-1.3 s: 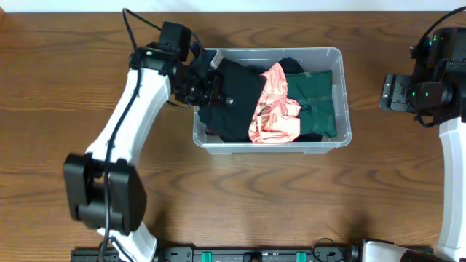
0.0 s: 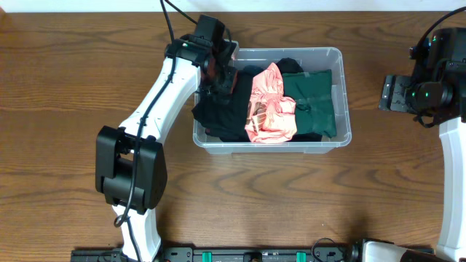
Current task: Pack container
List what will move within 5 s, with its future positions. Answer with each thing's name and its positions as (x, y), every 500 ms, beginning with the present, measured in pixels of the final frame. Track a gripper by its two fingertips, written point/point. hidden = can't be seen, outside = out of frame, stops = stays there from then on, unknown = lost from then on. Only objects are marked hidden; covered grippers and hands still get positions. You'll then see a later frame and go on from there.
robot's left gripper: (222, 84)/(232, 86) (144, 56)/(185, 59) (99, 78)/(140, 73) (89, 149)/(136, 143) (104, 203)/(148, 196) (104, 202)/(148, 196) (104, 203)/(148, 196) (104, 203)/(148, 196) (104, 202)/(148, 196) (121, 160)/(160, 158) (125, 148)/(163, 147)
robot's right gripper: (386, 94)/(425, 100) (372, 82)/(417, 86) (339, 76)/(381, 74) (350, 124)/(398, 123) (350, 182)/(395, 181) (353, 175)/(399, 176) (342, 146)/(385, 146) (336, 147)/(377, 145) stops

